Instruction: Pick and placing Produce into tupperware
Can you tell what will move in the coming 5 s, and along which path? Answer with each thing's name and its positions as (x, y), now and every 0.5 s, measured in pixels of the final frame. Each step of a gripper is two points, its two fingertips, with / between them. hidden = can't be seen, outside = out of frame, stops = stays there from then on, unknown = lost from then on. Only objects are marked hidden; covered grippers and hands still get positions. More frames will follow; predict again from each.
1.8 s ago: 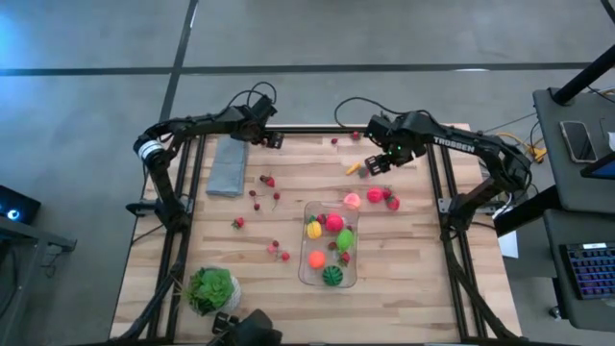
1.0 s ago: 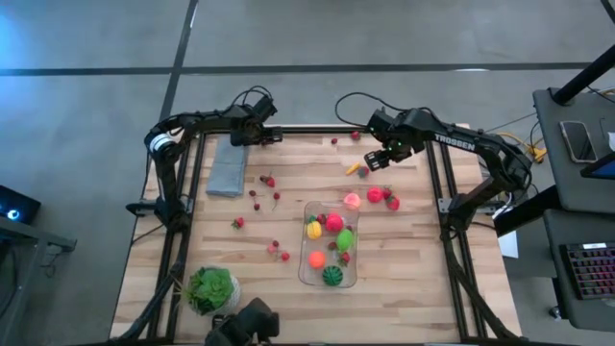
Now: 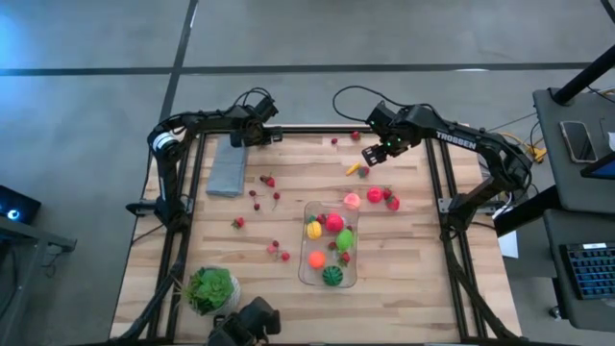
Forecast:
robot's left gripper: (260, 143)/(265, 142) (282, 139)/(285, 140) (299, 153)/(301, 156) (316, 196)/(317, 199) (313, 217)/(317, 225) (299, 195)/(305, 207) (292, 181)/(298, 193) (291, 175)/(297, 187) stops
robot's right gripper: (378, 158)/(388, 153) (376, 155)/(386, 152) (376, 156)/(388, 155) (391, 169)/(403, 168) (400, 195)/(412, 193) (402, 207)/(414, 204) (389, 201)/(400, 198) (389, 203)/(404, 198) (388, 202)/(405, 197) (390, 205)/(406, 200) (390, 206)/(401, 202)

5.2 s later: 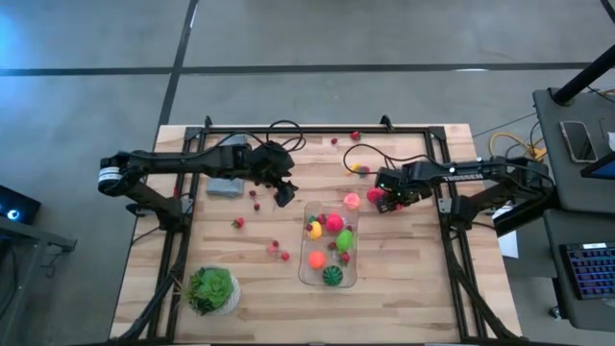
red strawberry: (397, 204) (372, 195) (356, 215) (341, 238) (328, 258) stops
red strawberry: hidden hidden hidden hidden hidden hidden hidden hidden (273, 183) (275, 182) (286, 178)
robot's left gripper: (291, 174)/(297, 186) (291, 174)/(297, 186) (276, 173)/(283, 185) (262, 168)/(274, 175) (264, 170)/(274, 178) (270, 171)/(269, 185) (276, 172)/(275, 185) (269, 177)/(268, 185) (272, 176)/(271, 183) (274, 175)/(273, 182) (283, 174)/(283, 178)
robot's right gripper: (390, 207)/(400, 203) (361, 211)/(369, 207) (330, 245)/(340, 234) (344, 191)/(365, 181) (361, 178)/(383, 170) (362, 185)/(383, 175) stops

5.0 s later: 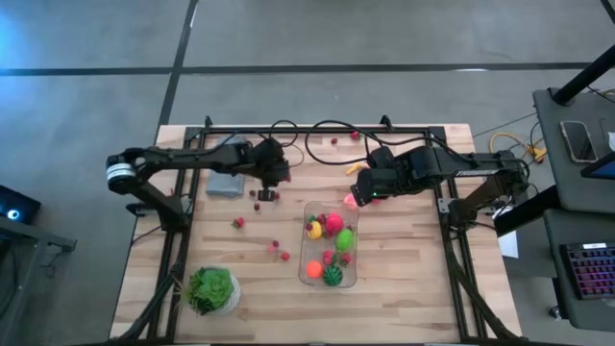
red strawberry: (286, 178) (309, 210) (317, 227) (321, 239) (324, 247) stops
red strawberry: hidden (387, 192) hidden hidden hidden (387, 192) (386, 193) (387, 194) (379, 198) (353, 210) (327, 225)
robot's left gripper: (284, 174)/(284, 178) (309, 207)/(308, 212) (315, 214)/(317, 224) (301, 207)/(306, 224) (281, 202)/(288, 218) (281, 189)/(287, 207) (281, 187)/(285, 204) (281, 186)/(285, 204) (281, 186)/(285, 204) (281, 186)/(285, 204) (268, 194)/(273, 211)
robot's right gripper: (362, 186)/(383, 177) (369, 185)/(389, 175) (370, 185)/(390, 173) (381, 194)/(399, 181) (377, 196)/(396, 195) (383, 187)/(400, 194) (380, 192)/(396, 199) (384, 192)/(394, 197) (383, 194)/(391, 197) (349, 218)/(356, 216) (335, 225)/(346, 216)

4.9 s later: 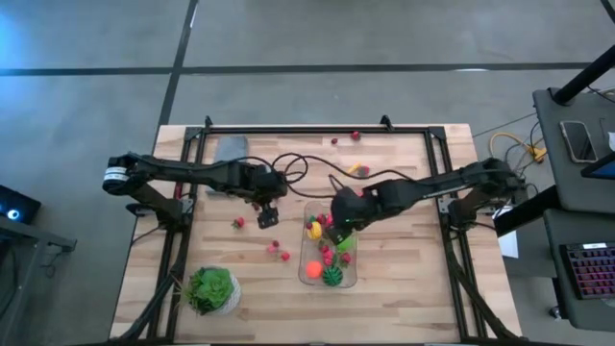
red strawberry: (329, 222) (322, 239) stops
robot's left gripper: (271, 193)/(276, 210) (258, 188)/(268, 203) (251, 168)/(262, 178) (257, 173)/(266, 185) (264, 173)/(269, 181) (260, 175)/(265, 182) (261, 176)/(264, 179) (283, 180)/(284, 184) (315, 216)/(316, 219) (316, 221)/(322, 231) (303, 205)/(307, 218)
robot's right gripper: (336, 228)/(345, 221) (353, 195)/(370, 188) (377, 179)/(394, 177) (377, 183)/(394, 180) (378, 184)/(395, 181) (378, 184)/(395, 182) (378, 184)/(395, 182) (378, 186)/(395, 183) (379, 187)/(395, 183) (380, 194)/(396, 191) (372, 193)/(388, 193)

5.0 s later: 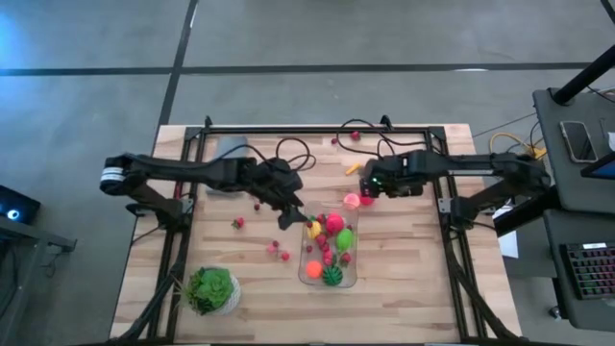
red apple: (366, 197) (366, 197) (366, 197) (366, 197) (368, 198) (371, 199) (372, 199) (373, 199) (368, 195) (348, 197) (342, 234)
robot's left gripper: (303, 205)/(307, 218) (295, 191)/(298, 206) (278, 170)/(283, 185) (275, 157)/(279, 172) (272, 151)/(276, 167) (276, 149)/(279, 164) (276, 148)/(279, 164) (277, 149)/(280, 165) (277, 149)/(280, 165) (276, 152)/(281, 166) (266, 165)/(274, 177)
robot's right gripper: (372, 193)/(388, 193) (365, 197)/(380, 195) (361, 191)/(375, 187) (364, 196)/(383, 194) (363, 196)/(382, 201) (364, 197)/(382, 203) (365, 198)/(383, 203) (367, 199)/(381, 202) (363, 194)/(377, 197) (334, 204)/(347, 199) (338, 218)/(353, 211)

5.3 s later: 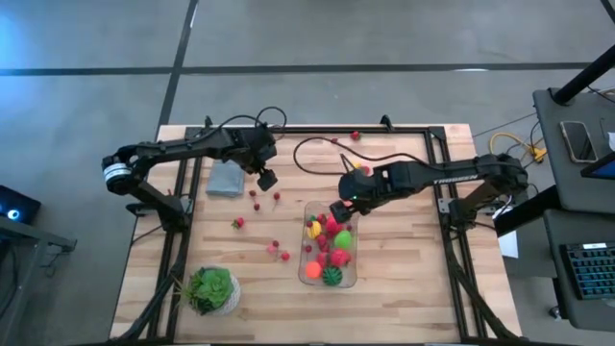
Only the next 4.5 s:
red strawberry: (238, 223) (238, 223) (238, 223) (238, 223) (238, 223) hidden hidden (283, 205) (299, 208) (320, 220)
robot's left gripper: (264, 167)/(272, 178) (227, 194)/(237, 205) (230, 208)/(240, 219) (232, 214)/(243, 224) (233, 217)/(245, 227) (235, 220)/(243, 226) (233, 221)/(238, 226) (254, 211)/(258, 216) (306, 203)/(307, 210) (319, 219)/(323, 227)
robot's right gripper: (336, 214)/(354, 206) (342, 205)/(360, 198) (343, 206)/(359, 197) (345, 207)/(361, 197) (346, 207)/(363, 197) (347, 207)/(363, 197) (346, 207)/(363, 197) (346, 207)/(363, 197) (369, 184)/(389, 180) (380, 177)/(400, 175)

